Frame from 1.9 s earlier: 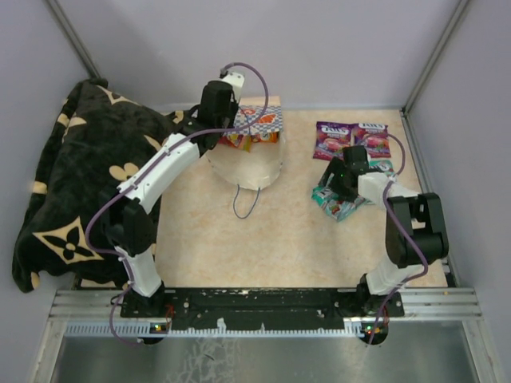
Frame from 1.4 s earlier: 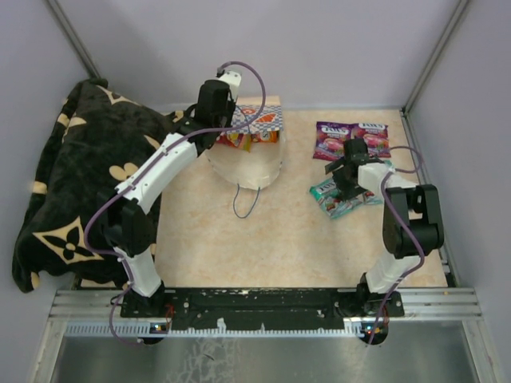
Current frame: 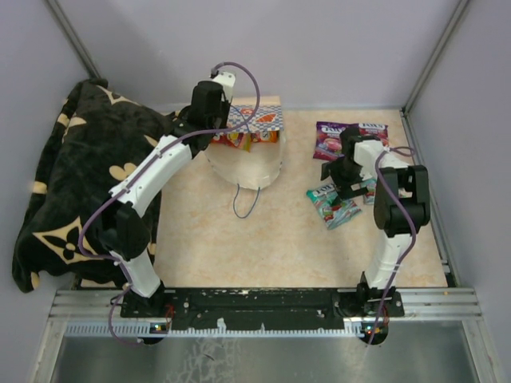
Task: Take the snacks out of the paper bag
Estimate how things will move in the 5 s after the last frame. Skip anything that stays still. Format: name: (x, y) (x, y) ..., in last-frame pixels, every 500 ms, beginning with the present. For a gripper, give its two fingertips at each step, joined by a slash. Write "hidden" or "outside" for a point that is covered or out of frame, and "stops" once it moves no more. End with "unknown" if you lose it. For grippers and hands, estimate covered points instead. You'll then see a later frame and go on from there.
checkered paper bag: (246, 143) (246, 143) (246, 143) (246, 143) (246, 143) (245, 142) (244, 142) (244, 141) (244, 141) (242, 137) (223, 135)
teal Fox's candy packet: (333, 204) (333, 204) (333, 204) (330, 204) (330, 197) (333, 177) (336, 173) stops
orange Fox's candy packet: (232, 136) (232, 136) (232, 136) (231, 136) (231, 136) (231, 136) (231, 135) (231, 135) (231, 134) (229, 132) (218, 130)
orange Fox's candy packet: (260, 134) (260, 134) (260, 134) (260, 134) (260, 134) (260, 133) (260, 132) (260, 132) (260, 131) (254, 126) (235, 122)
robot's right gripper: (324, 182)/(335, 204) (351, 168)/(357, 193) (332, 190)/(345, 214) (323, 196)/(336, 218) (326, 189)/(328, 213) (331, 166)/(332, 190) (324, 145)/(334, 169) (270, 154)/(296, 154) (283, 151)/(290, 150) (278, 143)/(279, 143) (246, 140)/(247, 139)

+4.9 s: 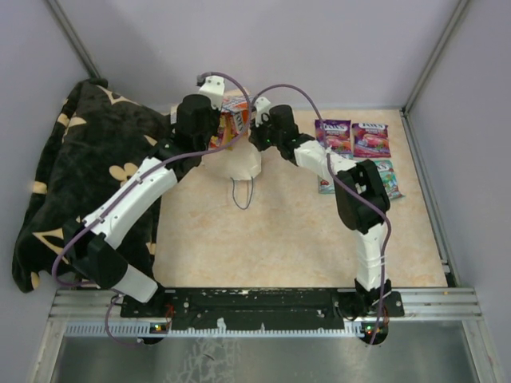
orange Fox's candy packet: (219, 130) (216, 127) (212, 133) (209, 134) (209, 136) (210, 138) (215, 138) (222, 142) (245, 166) (259, 228) (274, 243)
orange Fox's candy packet: (236, 122) (231, 120) (228, 121) (225, 123) (226, 122) (226, 125) (224, 123) (221, 127) (218, 128) stops
robot's left gripper: (210, 114)/(210, 114) (218, 117)/(218, 117) (221, 107)/(221, 107) (223, 99)/(223, 99) (221, 102)/(221, 102) (222, 103)/(222, 103) (220, 103)/(220, 103) (211, 110)/(211, 110) (207, 111)/(207, 111) (204, 109)/(204, 109) (206, 113)/(206, 113)
robot's right gripper: (249, 140)/(249, 140) (252, 130)/(253, 129) (264, 156)/(284, 152) (221, 150)/(235, 155) (201, 132)/(216, 147) (208, 136)/(220, 155) (209, 139)/(210, 139) (224, 151)/(225, 151) (270, 167)/(271, 167) (276, 230)/(276, 230) (271, 227)/(297, 230)

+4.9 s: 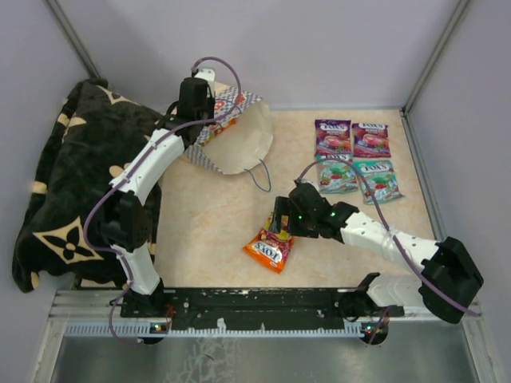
orange Fox's candy packet: (274, 243) (274, 243) (274, 243) (274, 243) (277, 240) (282, 234) (285, 233) (286, 235) (283, 221) (282, 211) (284, 197)
robot's left gripper: (206, 112)/(206, 112) (208, 114)/(208, 114) (207, 111)/(207, 111) (207, 112)/(207, 112) (205, 112)/(205, 112) (203, 113)/(203, 113) (199, 112)/(199, 112) (201, 115)/(201, 115) (201, 112)/(201, 112) (199, 109)/(199, 109) (198, 106)/(198, 106)
robot's right gripper: (270, 229)/(296, 232) (274, 215)/(302, 208) (275, 221)/(302, 211) (274, 223)/(296, 210) (272, 246)/(288, 232) (274, 235)/(301, 237) (260, 200)/(286, 193) (278, 240)/(297, 222) (271, 223)/(297, 217) (277, 176)/(301, 180) (270, 211)/(287, 209)

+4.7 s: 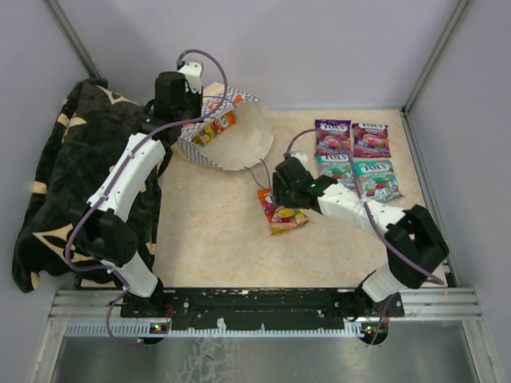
checkered paper bag: (224, 128) (222, 128) (221, 128) (221, 128) (221, 128) (221, 129) (227, 130) (232, 132) (233, 131) (230, 131) (234, 143)
orange Fox's candy packet: (283, 211) (286, 185) (289, 159) (290, 150) (291, 143) stops
orange Fox's candy packet: (213, 128) (212, 127) (212, 127) (211, 127) (211, 128) (210, 130) (212, 134) (219, 134) (223, 130) (221, 128) hidden
robot's left gripper: (198, 107)/(198, 107) (197, 107)/(197, 107) (194, 101)/(194, 101) (194, 101)/(194, 101) (199, 106)/(199, 106) (204, 107)/(204, 107) (216, 112)/(216, 112) (227, 116)/(227, 116) (218, 113)/(218, 113) (212, 112)/(212, 112) (249, 124)/(249, 124)
robot's right gripper: (275, 201)/(292, 201) (273, 202)/(289, 202) (277, 163)/(292, 164) (271, 142)/(294, 143) (241, 122)/(261, 130) (206, 137)/(211, 156) (203, 117)/(208, 139) (212, 133)/(213, 138) (220, 137)/(220, 138) (222, 120)/(225, 127) (209, 136)/(220, 154)

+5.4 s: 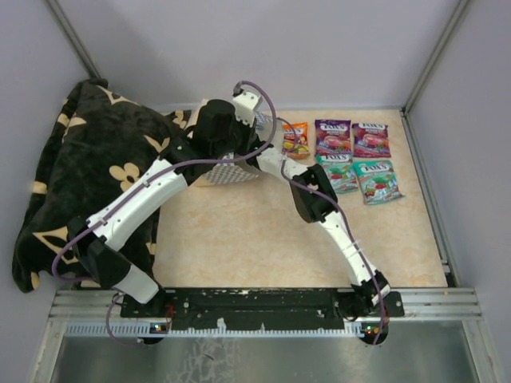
checkered paper bag: (233, 144) (222, 143) (216, 140) (206, 136) (194, 134) stops
orange Fox's candy packet: hidden hidden (266, 161) (302, 207) (301, 219) (299, 220) (299, 221) (296, 217) (289, 200) (288, 186) (290, 183)
green snack packet: hidden hidden (209, 146) (206, 139) (200, 137) stops
robot's left gripper: (257, 137)/(257, 137) (222, 120)/(222, 120) (199, 114)/(199, 114) (171, 103)/(171, 103) (170, 100)/(170, 100) (171, 101)/(171, 101) (169, 99)/(169, 99) (171, 100)/(171, 100) stops
robot's right gripper: (209, 140)/(214, 148) (223, 165)/(224, 165) (270, 165)/(270, 165) (303, 210)/(313, 211) (305, 189)/(305, 189) (287, 221)/(288, 221) (296, 200)/(321, 204) (294, 234)/(322, 235) (279, 206)/(305, 208) (284, 190)/(310, 192) (283, 193)/(308, 190)

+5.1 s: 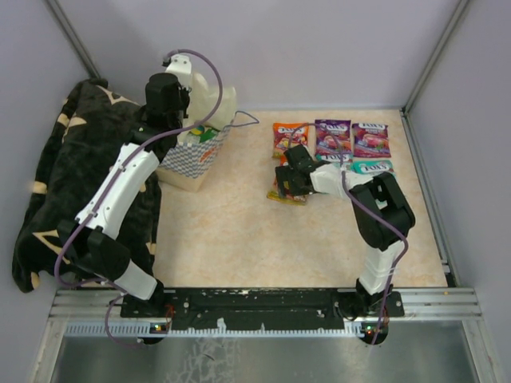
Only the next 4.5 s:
checkered paper bag: (196, 134) (216, 138) (238, 165) (230, 163) (233, 141) (228, 124) (223, 128) (222, 135) (224, 142) (225, 141)
green snack packet: (201, 137) (207, 136) (235, 162) (225, 155) (232, 129) (232, 115) (234, 119) (236, 124) hidden (237, 128)
yellow-green snack packet: hidden hidden hidden hidden (212, 139) (206, 124) (205, 126) (206, 131) hidden (208, 136)
robot's left gripper: (174, 97)/(174, 97) (197, 86)/(197, 86) (217, 99)/(217, 99) (224, 86)/(224, 86) (233, 72)/(238, 80) (180, 125)/(197, 135) (181, 151)/(202, 154) (181, 158)/(200, 156) (193, 176)/(193, 176) (196, 164)/(196, 164)
robot's right gripper: (284, 196)/(309, 192) (287, 152)/(317, 150) (264, 159)/(289, 162) (270, 182)/(270, 182) (262, 164)/(262, 165) (252, 141)/(255, 145) (230, 166)/(249, 177) (228, 179)/(251, 183) (242, 178)/(267, 178) (222, 188)/(237, 192)

